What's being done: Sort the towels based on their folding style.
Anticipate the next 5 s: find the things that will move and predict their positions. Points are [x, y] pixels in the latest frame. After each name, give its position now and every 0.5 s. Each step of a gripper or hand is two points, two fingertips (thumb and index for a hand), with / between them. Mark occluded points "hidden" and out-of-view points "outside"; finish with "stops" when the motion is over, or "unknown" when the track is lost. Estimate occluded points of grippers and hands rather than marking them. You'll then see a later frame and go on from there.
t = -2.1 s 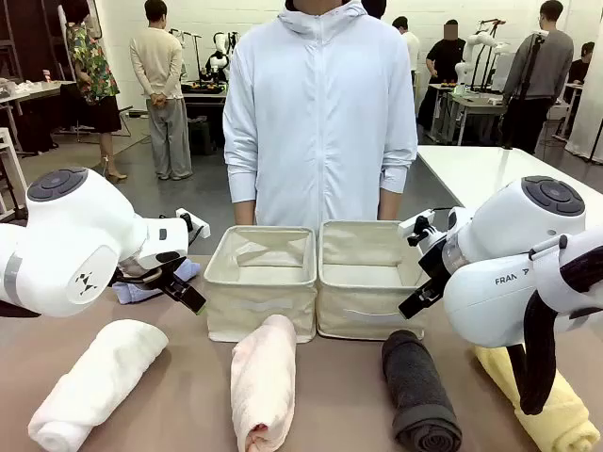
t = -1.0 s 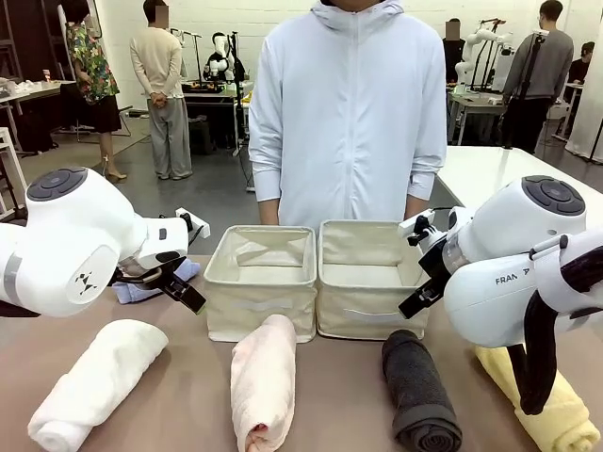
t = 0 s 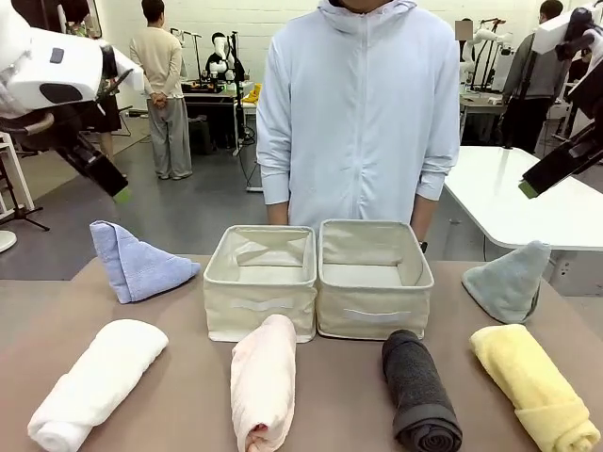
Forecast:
white rolled towel: [99, 383] [99, 383] [99, 383] [99, 383] [99, 383] [99, 383] [99, 383] [101, 368] [106, 330] [215, 210] [347, 200]
hand on the left: [286, 261]/[282, 279] [288, 259]/[283, 277] [288, 258]/[283, 275] [287, 253]/[282, 271] [295, 215]/[295, 233] [254, 243]/[233, 260] [175, 331]/[112, 345] [142, 363]/[58, 377] [138, 321]/[66, 330] [229, 191]/[184, 219] [356, 196]/[351, 209]
hand on the right: [407, 265]/[409, 282] [409, 267]/[411, 285] [410, 268]/[412, 286] [408, 268]/[410, 286] [405, 266]/[408, 284] [399, 260]/[403, 278] [391, 253]/[395, 271] [386, 249]/[391, 267] [389, 250]/[394, 268] [399, 258]/[403, 276] [412, 271]/[415, 288]
robot's left gripper: [124, 202]/[85, 171] [122, 207]/[84, 176] [62, 175]/[55, 158] outside outside outside outside outside outside [18, 175]/[2, 163] [56, 231]/[30, 210]
robot's right gripper: [546, 156]/[496, 187] [530, 170]/[485, 199] [585, 127]/[578, 130] outside outside stops

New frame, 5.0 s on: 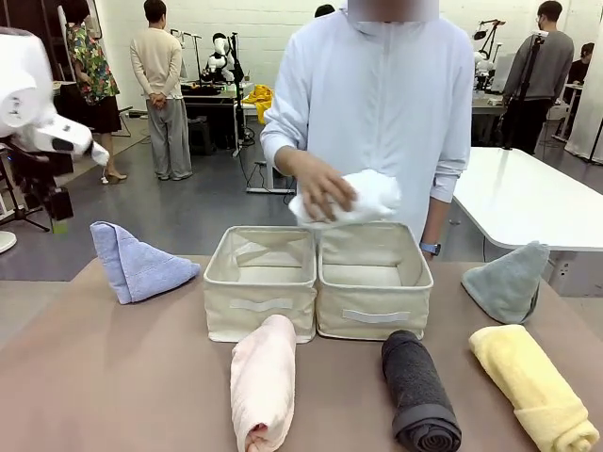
white rolled towel: [347, 200] [358, 227] [365, 252] [364, 265] stops
blue triangular towel: [138, 266] [138, 266] [138, 266] [138, 266] [138, 266] [137, 266] [127, 263] [104, 255] [104, 226] [109, 192] [97, 188]
hand on the left: [356, 196]/[351, 209] [381, 221]/[379, 238] [388, 246]/[392, 264] [375, 259]/[387, 276] [356, 231]/[361, 248] [306, 221]/[299, 236] [272, 258]/[266, 276] [270, 254]/[265, 272] [287, 242]/[284, 257] [309, 228]/[307, 240] [344, 257]/[337, 272]
hand on the right: [412, 271]/[415, 288] [414, 272]/[417, 289] [414, 272]/[417, 289] [410, 268]/[413, 286] [405, 263]/[408, 281] [397, 256]/[401, 274] [391, 252]/[396, 270] [393, 252]/[397, 270] [398, 258]/[402, 276] [405, 264]/[408, 282] [407, 265]/[410, 283]
robot's left gripper: [56, 231]/[30, 210] [65, 242]/[45, 224] [61, 250]/[41, 232] [87, 243]/[67, 228] [103, 244]/[83, 232] [107, 244]/[105, 243] [107, 244]/[104, 242] [90, 232]/[88, 230] [29, 161]/[27, 157] [69, 152]/[68, 149] outside

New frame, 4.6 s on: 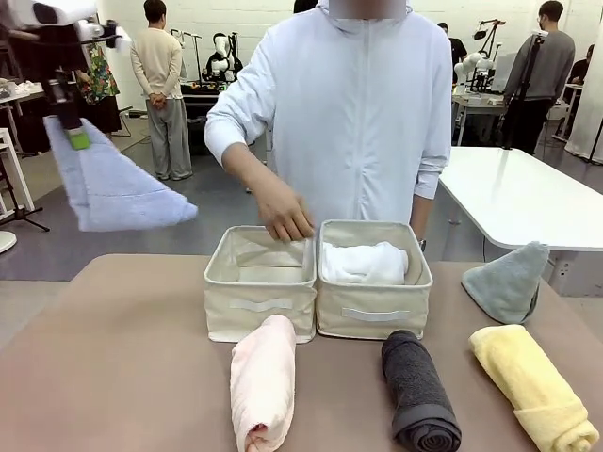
dark gray rolled towel: [419, 394] [421, 381] [423, 369] [425, 356] [411, 244] [381, 219] [371, 250] [369, 262] [368, 274] [367, 281] [367, 282]
blue triangular towel: [110, 186] [94, 188] [78, 191] [61, 193] [124, 179] [126, 174] [170, 177] [212, 201] [255, 225] [263, 232] [255, 243]
hand on the left: [313, 225]/[312, 236] [352, 265]/[344, 281] [392, 305]/[375, 326] [432, 346]/[407, 371] [400, 221]/[393, 243] [379, 202]/[386, 224] [378, 233]/[388, 251] [377, 243]/[385, 262] [376, 253]/[381, 273] [374, 262]/[380, 282] [375, 265]/[382, 285]
robot's left gripper: [84, 150]/[83, 147] outside outside [12, 157]/[10, 153] [101, 139]/[100, 135] [91, 136]/[90, 132] [168, 127]/[169, 123] [236, 137]/[237, 133] [253, 185]/[255, 180] [247, 200]/[248, 195] [232, 204]/[232, 199]

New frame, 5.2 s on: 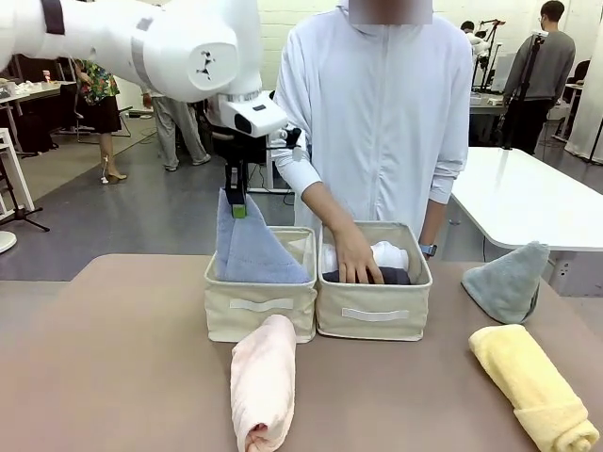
blue triangular towel: [253, 251] [251, 266] [250, 278] [249, 277] [248, 277] [247, 276] [245, 274] stops
hand on the left: [375, 266]/[383, 285] [375, 246]/[373, 265] [368, 232]/[358, 251] [332, 242]/[324, 261] [296, 253]/[290, 270] [267, 261]/[263, 278] [267, 261]/[262, 279] [267, 262]/[262, 279] [268, 261]/[264, 279] [279, 260]/[274, 278] [285, 260]/[280, 278]
hand on the right: [413, 271]/[415, 288] [410, 270]/[412, 287] [407, 268]/[410, 285] [402, 263]/[406, 280] [398, 258]/[402, 275] [394, 253]/[399, 271] [394, 252]/[399, 270] [394, 252]/[399, 270] [396, 253]/[401, 270] [403, 257]/[406, 275] [400, 231]/[405, 248]
robot's left gripper: [236, 218]/[237, 214] [247, 245]/[248, 240] [236, 256]/[238, 252] [234, 257]/[236, 252] [234, 257]/[236, 252] [240, 267]/[247, 247] [237, 262]/[245, 235] [224, 244]/[229, 208] [126, 283]/[125, 244] [117, 288]/[117, 250] [100, 258]/[110, 225]

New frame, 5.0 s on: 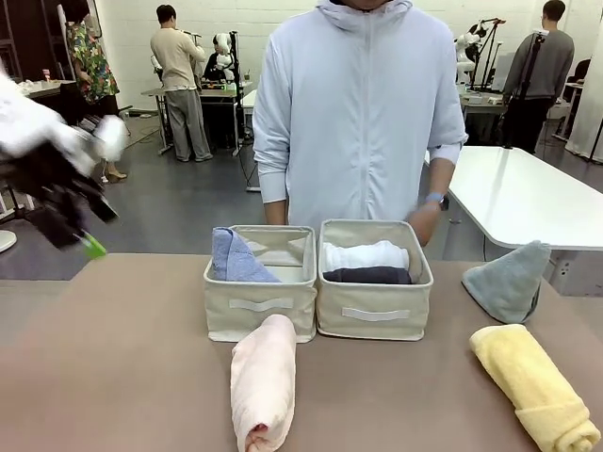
yellow rolled towel: [534, 389] [534, 389] [534, 389] [535, 389] [530, 385] [497, 351] [442, 267] [390, 238] [375, 257] [373, 277] [371, 291]
hand on the right: [400, 231]/[405, 248] [414, 190]/[411, 204] [434, 234]/[439, 250] [489, 360]/[546, 378] [505, 384]/[562, 401] [470, 332]/[514, 349] [429, 241]/[463, 276] [378, 205]/[395, 245] [355, 238]/[367, 264] [347, 268]/[369, 283] [352, 286]/[373, 299]
robot's left gripper: [100, 258]/[110, 225] outside outside outside stops
robot's right gripper: outside outside outside [547, 188]/[544, 204] [537, 192]/[536, 208] [517, 218]/[511, 241] outside outside [546, 201]/[517, 206] [541, 198]/[512, 199] [541, 198]/[511, 200]

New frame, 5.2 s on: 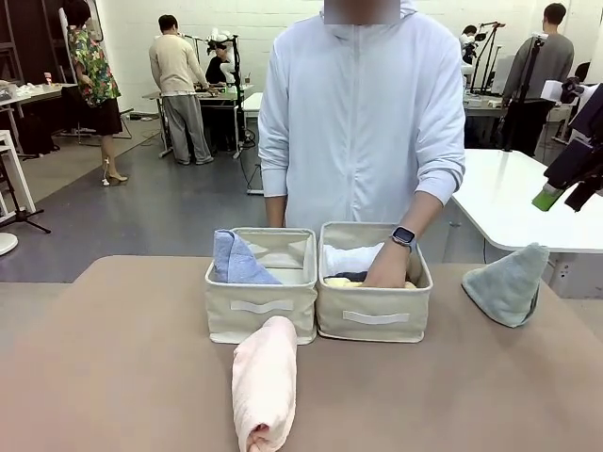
gray-green triangular towel: [509, 287] [509, 287] [509, 287] [509, 287] [509, 287] [509, 287] [509, 287] [509, 287] [508, 288] [519, 278] [549, 253]
hand on the left: [284, 256]/[279, 274] [282, 258]/[277, 276] [278, 259]/[273, 277] [269, 263]/[264, 281] [263, 266]/[258, 283] [260, 266]/[256, 284] [265, 265]/[261, 283] [270, 259]/[265, 277] [303, 244]/[297, 263] [318, 260]/[301, 280] [304, 323]/[265, 344]
hand on the right: [356, 291]/[374, 305] [357, 294]/[374, 307] [346, 283]/[371, 290] [383, 215]/[389, 224] [392, 254]/[397, 272] [392, 254]/[396, 272] [397, 257]/[402, 275] [396, 257]/[401, 275] [403, 264]/[406, 282] [407, 268]/[410, 285] [408, 265]/[411, 283]
robot's right gripper: [540, 198]/[510, 200] [544, 220]/[503, 216] [540, 226]/[495, 221] [541, 224]/[496, 219] [538, 233]/[495, 229] [523, 252]/[484, 247] [525, 256]/[486, 251] [510, 260]/[494, 258] [508, 261]/[497, 259] [506, 260]/[500, 259] [527, 231]/[521, 229]

